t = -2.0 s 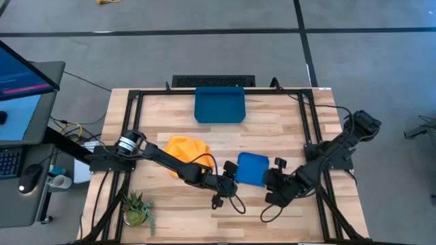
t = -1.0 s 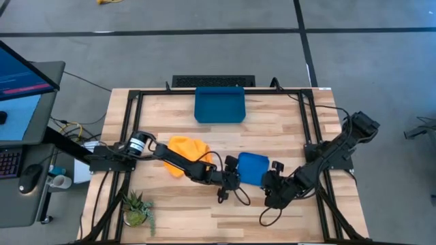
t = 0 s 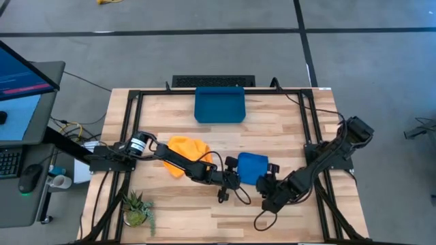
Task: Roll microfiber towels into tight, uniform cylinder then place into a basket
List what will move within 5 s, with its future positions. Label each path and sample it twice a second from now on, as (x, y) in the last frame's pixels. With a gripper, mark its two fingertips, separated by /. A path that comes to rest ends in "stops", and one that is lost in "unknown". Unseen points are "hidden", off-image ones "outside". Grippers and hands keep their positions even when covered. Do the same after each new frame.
blue microfiber towel: (251, 169) (251, 169) (249, 173) (246, 181) (244, 186) (243, 187) stops
robot's left gripper: (238, 178)/(238, 179) (238, 178)/(237, 179) (234, 190)/(234, 191) (230, 198)/(230, 199) (229, 196)/(229, 197) (225, 199)/(225, 200) (226, 195)/(226, 198) (224, 195)/(224, 200) (220, 196)/(220, 202) (224, 203)/(223, 208) (225, 206)/(223, 211)
robot's right gripper: (259, 189)/(259, 182) (260, 187)/(261, 180) (258, 195)/(258, 195) (249, 203)/(249, 203) (252, 210)/(252, 210) (251, 205)/(251, 205) stops

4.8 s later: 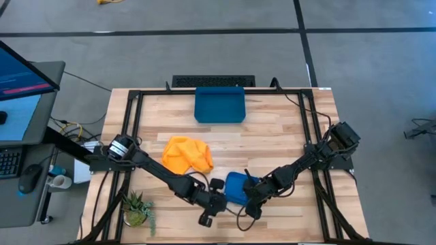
robot's left gripper: (224, 205)/(222, 210) (227, 201)/(225, 206) (229, 204)/(227, 209) (230, 196)/(228, 202) (227, 192)/(226, 198) stops
robot's right gripper: (250, 204)/(250, 204) (250, 204)/(250, 204) (250, 204)/(250, 204) (250, 204)/(250, 204) (248, 206)/(249, 204) (246, 205)/(246, 202) (256, 200)/(256, 197) (249, 217)/(249, 213) (246, 212)/(246, 210) (246, 205)/(246, 204) (248, 206)/(248, 206)

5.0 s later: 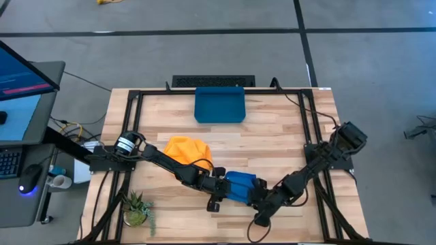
robot's left gripper: (226, 192)/(225, 197) (226, 192)/(225, 197) (225, 192)/(225, 197) (225, 192)/(225, 197) (225, 192)/(225, 197) (226, 191)/(225, 196) (225, 189)/(224, 194) (227, 195)/(225, 200) (228, 189)/(226, 196) (227, 186)/(226, 192) (226, 184)/(226, 185)
robot's right gripper: (248, 206)/(248, 206) (250, 205)/(250, 204) (248, 202)/(248, 201) (247, 207)/(247, 207) (246, 200)/(246, 199) (248, 195)/(248, 195) stops

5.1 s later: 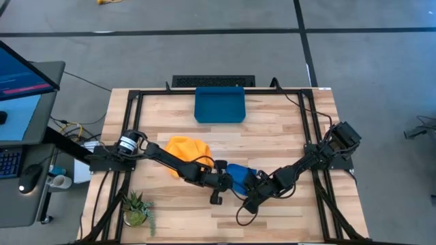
blue microfiber towel: (240, 180) (240, 180) (240, 180) (240, 180) (240, 180) (240, 180) (239, 180) (238, 185) (234, 196) stops
robot's left gripper: (225, 185)/(225, 186) (225, 188)/(225, 189) (225, 188)/(225, 189) (225, 189)/(225, 190) (225, 190)/(225, 191) (225, 190)/(225, 191) (225, 190)/(225, 191) (223, 194)/(223, 195) (219, 208)/(219, 209) (220, 206)/(219, 208) (221, 204)/(220, 209)
robot's right gripper: (246, 194)/(246, 192) (248, 193)/(249, 191) (254, 213)/(253, 211) (249, 208)/(248, 202) (249, 201)/(248, 194) (250, 199)/(248, 192) (250, 194)/(250, 187) (250, 194)/(250, 194) (245, 214)/(245, 214) (244, 208)/(244, 208) (245, 208)/(245, 208)

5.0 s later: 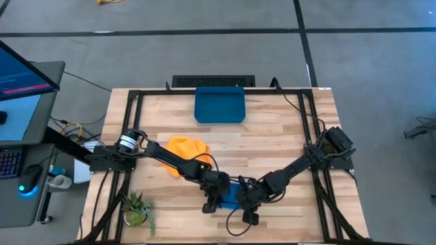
blue microfiber towel: (232, 196) (232, 195) (232, 193) (232, 193) (236, 189) (236, 189) (236, 190) (237, 191) (239, 196) (237, 205) (236, 202)
robot's left gripper: (221, 204)/(220, 209) (218, 203)/(217, 208) (221, 205)/(219, 210) (223, 204)/(221, 208) (224, 192)/(223, 197) (226, 192)/(225, 196) (229, 188)/(226, 195) (229, 187)/(226, 195) (225, 202)/(224, 203) (222, 207)/(222, 208) (223, 206)/(223, 206)
robot's right gripper: (245, 208)/(245, 208) (244, 207)/(244, 207) (243, 206)/(243, 206) (243, 206)/(243, 206) (243, 206)/(243, 206) (244, 207)/(244, 207) (244, 207)/(244, 207) (244, 207)/(244, 207) (247, 214)/(247, 214) (249, 223)/(248, 217) (250, 228)/(248, 220)

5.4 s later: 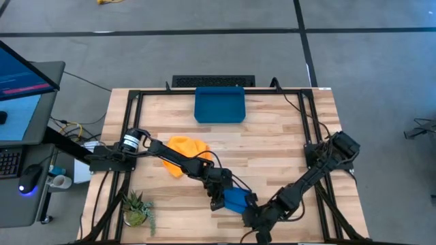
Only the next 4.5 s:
blue microfiber towel: (236, 200) (235, 199) (232, 195) (230, 191) (229, 189) (228, 188) (228, 187) (228, 186) stops
robot's left gripper: (223, 206)/(223, 207) (223, 206)/(223, 207) (223, 206)/(223, 207) (223, 206)/(223, 207) (222, 204)/(222, 208) (217, 198)/(217, 204) (224, 208)/(221, 215) (224, 194)/(223, 201) (216, 190)/(217, 196) (214, 189)/(215, 196)
robot's right gripper: (245, 226)/(243, 220) (246, 217)/(245, 211) (241, 208)/(241, 202) (239, 196)/(240, 190) (241, 194)/(243, 189) (239, 194)/(241, 189) (238, 192)/(240, 187) (238, 192)/(240, 187) (237, 194)/(239, 188) (243, 191)/(244, 183)

